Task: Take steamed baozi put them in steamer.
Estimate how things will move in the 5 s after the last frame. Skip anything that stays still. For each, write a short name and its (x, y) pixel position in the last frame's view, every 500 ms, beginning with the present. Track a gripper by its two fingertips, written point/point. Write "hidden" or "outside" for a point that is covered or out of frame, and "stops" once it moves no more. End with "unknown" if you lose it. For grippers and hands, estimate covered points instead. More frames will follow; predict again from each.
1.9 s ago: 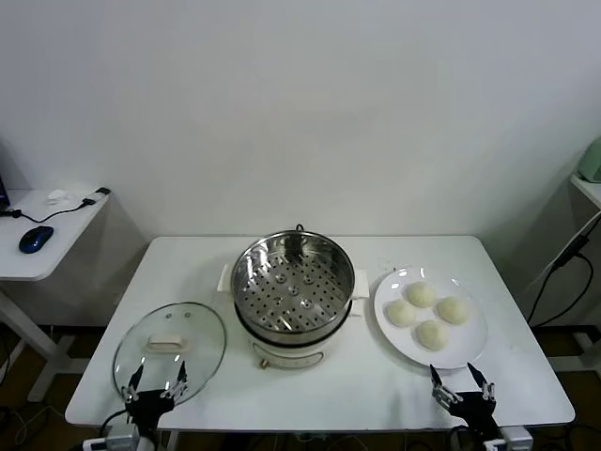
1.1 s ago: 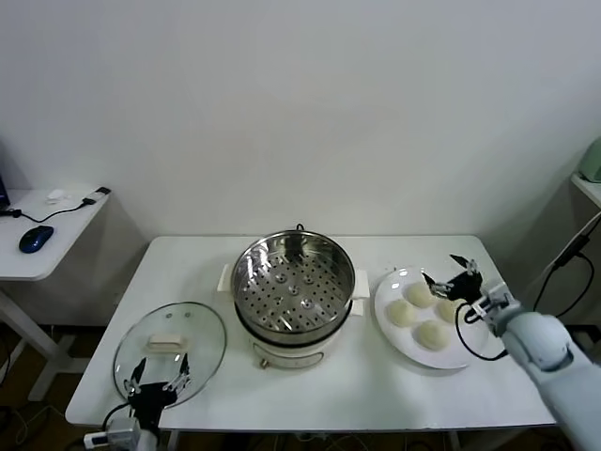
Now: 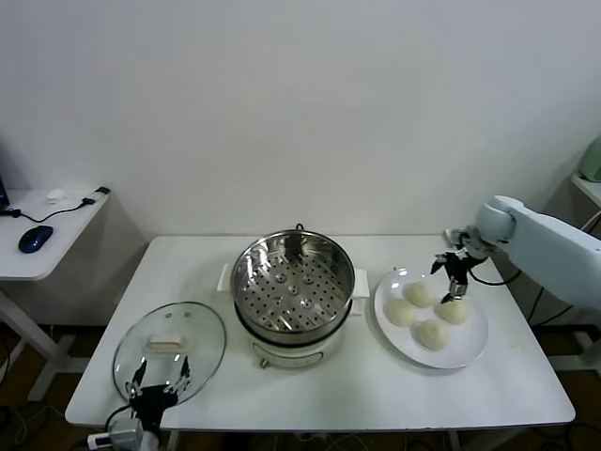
white steamed baozi: (421, 294) (421, 294) (420, 285) (405, 248) (325, 239) (305, 257) (295, 264) stops
robot's right gripper: (434, 276)/(443, 305) (424, 281)/(432, 308) (420, 284)/(426, 305) (387, 224)/(397, 246) (306, 248)/(332, 263) (292, 260)/(318, 267) (285, 262)/(311, 269) (285, 252)/(317, 262) (361, 228)/(386, 254) (410, 281)/(422, 312) (407, 298)/(414, 328)

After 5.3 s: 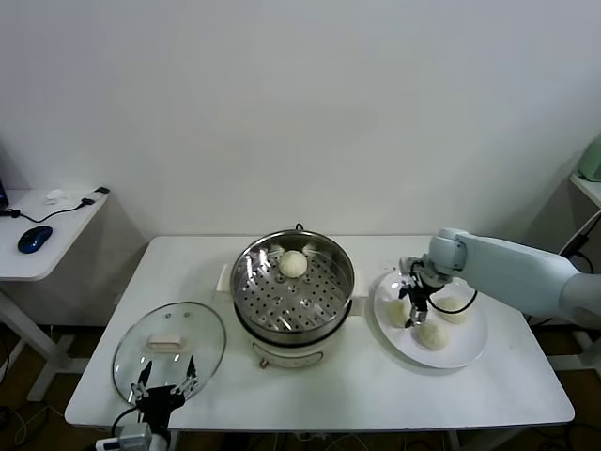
white steamed baozi: (401, 313) (377, 276) (353, 240) (283, 269) (265, 283) (261, 287) stops
white steamed baozi: (432, 335) (432, 335) (432, 335) (432, 335) (432, 335) (432, 335) (432, 335) (432, 335) (432, 334) (431, 333) (422, 293)
robot's right gripper: (403, 301)/(408, 327) (403, 285)/(409, 309) (347, 231)/(352, 257) (285, 265)/(286, 292) (270, 275)/(269, 300) (273, 262)/(276, 295) (391, 250)/(402, 283) (441, 300)/(451, 333) (440, 318)/(447, 351) (433, 323)/(438, 348) (418, 277)/(427, 299)

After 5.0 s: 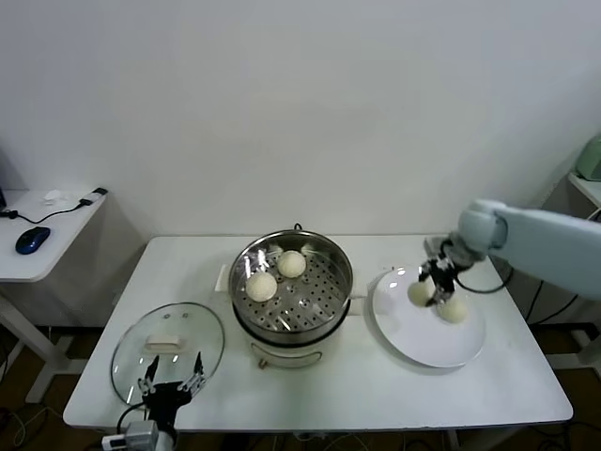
white steamed baozi: (422, 293) (343, 273) (308, 293) (288, 316) stops
white steamed baozi: (453, 309) (453, 309) (453, 309) (453, 309) (453, 309) (453, 309) (453, 309) (453, 309) (452, 306) (425, 268) (359, 251)
robot's right gripper: (418, 277)/(427, 299) (327, 254)/(351, 272) (292, 306)/(321, 311) (276, 315)/(308, 319) (282, 290)/(321, 298) (398, 232)/(428, 257) (458, 280)/(474, 311) (455, 293)/(465, 322) (454, 298)/(461, 322) (436, 264)/(442, 288) (353, 231)/(358, 257)

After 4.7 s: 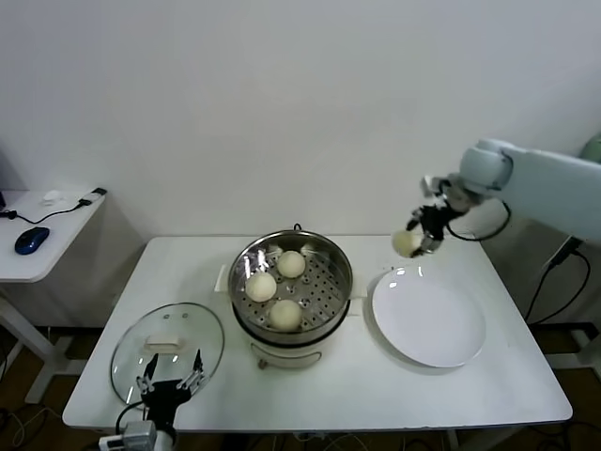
white steamed baozi: (408, 243) (326, 256) (322, 269) (319, 283) (317, 288) stops
robot's left gripper: (155, 354)/(196, 350) (156, 351)/(197, 347) (155, 351)/(196, 346) (155, 350)/(196, 346) (153, 349)/(194, 344) (147, 343)/(190, 338) (144, 338)/(187, 336) (135, 335)/(179, 336) (115, 328)/(153, 339) (135, 336)/(156, 352) (143, 330)/(157, 347)
robot's right gripper: (408, 234)/(414, 259) (333, 246)/(336, 273) (324, 273)/(327, 299) (323, 274)/(327, 303) (310, 257)/(314, 289) (321, 176)/(305, 207) (420, 185)/(389, 201) (463, 288)/(429, 292) (467, 330)/(432, 329) (470, 332)/(435, 331) (473, 334)/(438, 332)

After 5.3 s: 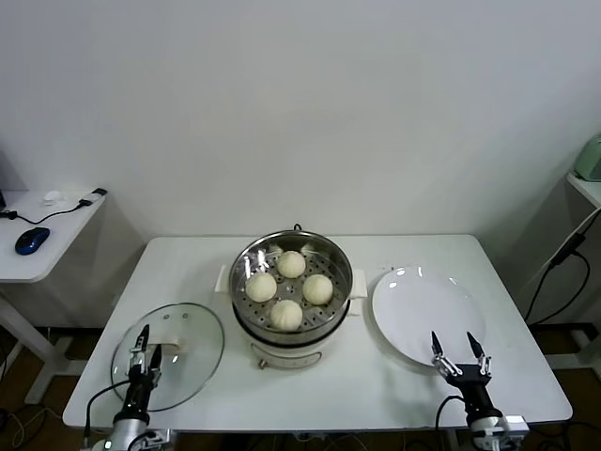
glass lid with white handle: (169, 355) (169, 355) (163, 352) (143, 327) (164, 296) (206, 284) (241, 283) (276, 281) (290, 280) stops
robot's left gripper: (145, 325)/(158, 344) (153, 327)/(159, 337) (155, 333)/(156, 335) (127, 314)/(129, 316) (128, 260)/(130, 262) (209, 253)/(211, 255) (265, 248)/(266, 250) (281, 247)/(281, 249) (277, 250)/(278, 253) (277, 253)/(278, 256) (280, 248)/(284, 265)

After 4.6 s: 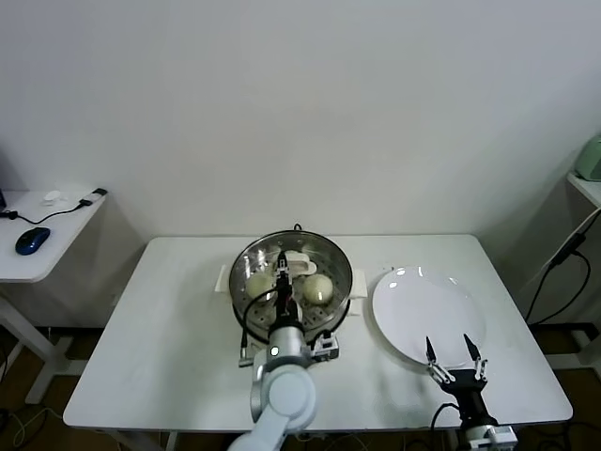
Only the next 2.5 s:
robot's left gripper: (278, 253)/(279, 257) (278, 246)/(284, 267) (244, 240)/(270, 265) (156, 269)/(199, 278) (156, 313)/(195, 315) (157, 328)/(195, 330)

